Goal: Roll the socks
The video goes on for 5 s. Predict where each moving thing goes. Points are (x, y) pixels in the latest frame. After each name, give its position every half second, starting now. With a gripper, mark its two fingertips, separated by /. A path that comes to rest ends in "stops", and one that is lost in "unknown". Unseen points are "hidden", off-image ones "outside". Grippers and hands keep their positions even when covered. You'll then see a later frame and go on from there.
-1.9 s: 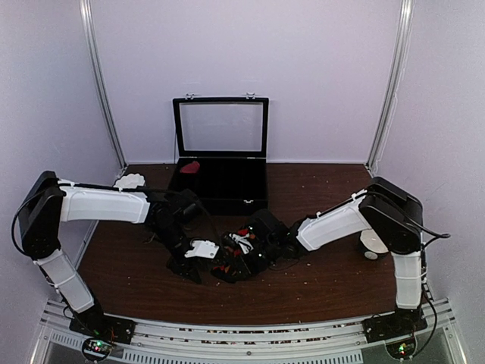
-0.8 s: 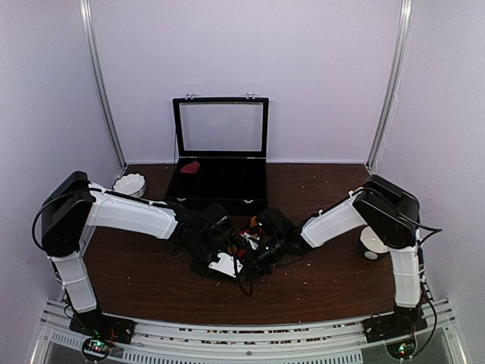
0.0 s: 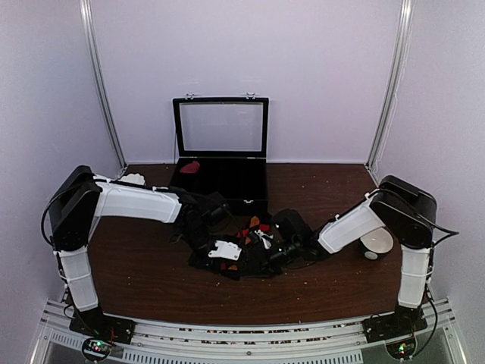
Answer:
black argyle socks: (243, 247) (241, 250) (241, 250) (241, 250) (241, 251) (239, 257) (238, 259) (239, 256) stops
left gripper: (227, 276)/(231, 272) (218, 280)/(223, 278) (218, 279)/(223, 277) (218, 278)/(222, 276) (216, 276)/(221, 273) (208, 266)/(214, 258) (204, 266)/(211, 255) (213, 283)/(221, 272) (223, 287)/(232, 277) (229, 286)/(236, 278) (227, 283)/(232, 278)
right gripper: (240, 271)/(245, 277) (259, 299)/(277, 310) (250, 294)/(266, 305) (241, 288)/(255, 299) (234, 283)/(245, 294) (230, 287)/(237, 294) (226, 286)/(231, 291) (226, 282)/(230, 286) (227, 282)/(230, 286) (228, 282)/(232, 285) (247, 280)/(252, 288)

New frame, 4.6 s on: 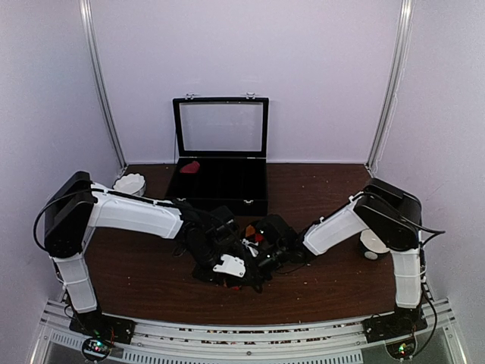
left gripper: (230, 285)/(236, 278) (225, 283)/(231, 277) (221, 280)/(225, 277) (218, 278)/(223, 276) (218, 277)/(223, 274) (218, 276)/(223, 274) (218, 276)/(222, 274) (208, 247)/(214, 243) (193, 222)/(202, 217) (207, 257)/(213, 254) (220, 284)/(228, 275)
right gripper: (229, 281)/(233, 285) (253, 280)/(259, 289) (277, 278)/(286, 293) (280, 295)/(295, 312) (242, 296)/(260, 309) (236, 285)/(250, 298) (232, 279)/(246, 291) (232, 276)/(245, 285) (230, 279)/(235, 284) stops

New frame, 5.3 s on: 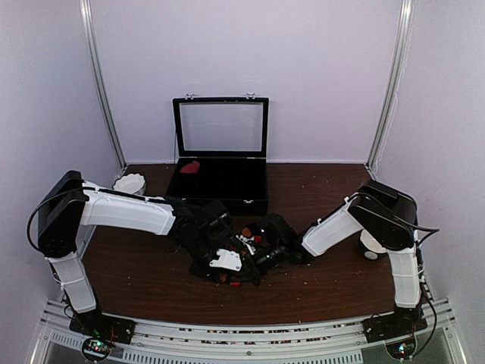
black argyle socks: (239, 256) (240, 256) (243, 253) (244, 252) (245, 251) (246, 251) (246, 251) (246, 251) (246, 253) (246, 255) (250, 255)
left gripper: (221, 284)/(228, 276) (221, 281)/(226, 276) (225, 276)/(229, 273) (225, 275)/(229, 273) (224, 275)/(229, 272) (225, 275)/(230, 273) (225, 275)/(230, 273) (224, 275)/(229, 272) (214, 258)/(221, 255) (204, 236)/(213, 232) (218, 258)/(228, 251)
right gripper: (230, 278)/(234, 282) (233, 278)/(236, 281) (237, 278)/(243, 282) (254, 286)/(265, 297) (272, 295)/(289, 312) (250, 295)/(268, 310) (236, 289)/(253, 301) (236, 281)/(250, 293) (238, 279)/(249, 289) (242, 280)/(249, 285) (243, 277)/(249, 282)

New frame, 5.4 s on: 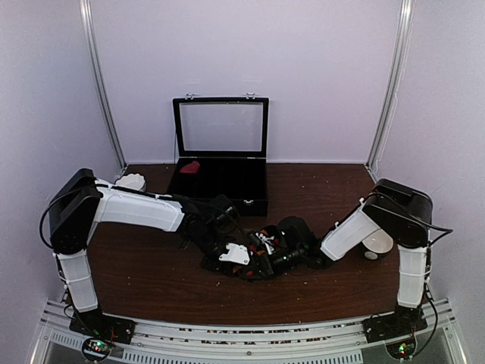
black argyle socks: (253, 255) (255, 255) (251, 256) (242, 259) (244, 260) stops
left gripper: (230, 276)/(240, 267) (239, 277)/(247, 269) (235, 277)/(240, 273) (221, 283)/(227, 279) (227, 282)/(232, 279) (232, 280)/(236, 277) (232, 280)/(236, 277) (230, 279)/(235, 275) (219, 267)/(224, 261) (226, 275)/(234, 266) (228, 275)/(237, 268)
right gripper: (244, 275)/(249, 279) (245, 275)/(249, 279) (251, 274)/(256, 279) (267, 271)/(276, 279) (283, 263)/(302, 282) (274, 297)/(298, 315) (246, 297)/(260, 309) (247, 290)/(260, 302) (245, 282)/(257, 291) (245, 277)/(250, 281) (244, 275)/(249, 279)

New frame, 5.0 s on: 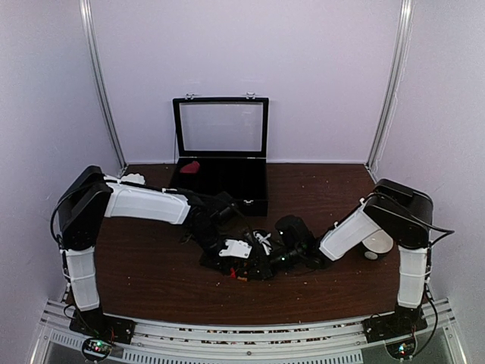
left gripper: (228, 275)/(237, 268) (235, 275)/(241, 270) (237, 275)/(241, 272) (234, 273)/(239, 271) (233, 273)/(238, 271) (232, 272)/(237, 270) (229, 270)/(236, 268) (228, 263)/(234, 258) (224, 269)/(234, 263) (225, 274)/(236, 267) (234, 272)/(242, 265)
right gripper: (244, 275)/(249, 279) (251, 276)/(257, 282) (263, 294)/(275, 302) (264, 308)/(282, 319) (244, 293)/(261, 305) (241, 283)/(254, 295) (240, 282)/(254, 293) (241, 276)/(254, 286) (242, 271)/(250, 278) (242, 268)/(247, 272) (243, 266)/(247, 271)

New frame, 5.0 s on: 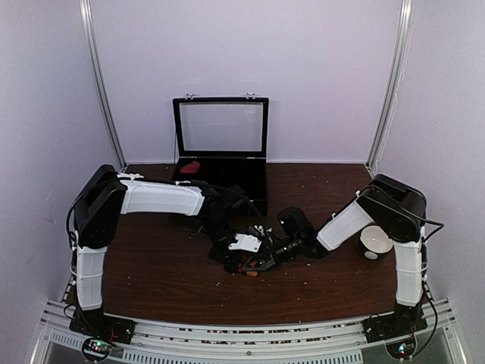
black argyle socks: (246, 256) (247, 256) (247, 257) (244, 259) (243, 260) (242, 260) (241, 259) (238, 260) (237, 261) stops
left gripper: (234, 272)/(242, 265) (237, 273)/(243, 267) (238, 273)/(243, 269) (234, 272)/(240, 268) (235, 272)/(240, 269) (234, 272)/(240, 269) (232, 272)/(238, 269) (227, 273)/(233, 270) (227, 274)/(233, 271) (225, 274)/(231, 271) (221, 274)/(227, 271)
right gripper: (242, 266)/(247, 271) (251, 273)/(257, 279) (265, 281)/(276, 290) (278, 277)/(301, 295) (283, 273)/(306, 293) (252, 288)/(272, 297) (248, 280)/(266, 289) (245, 277)/(263, 286) (243, 276)/(259, 284) (240, 276)/(256, 284) (238, 275)/(254, 284)

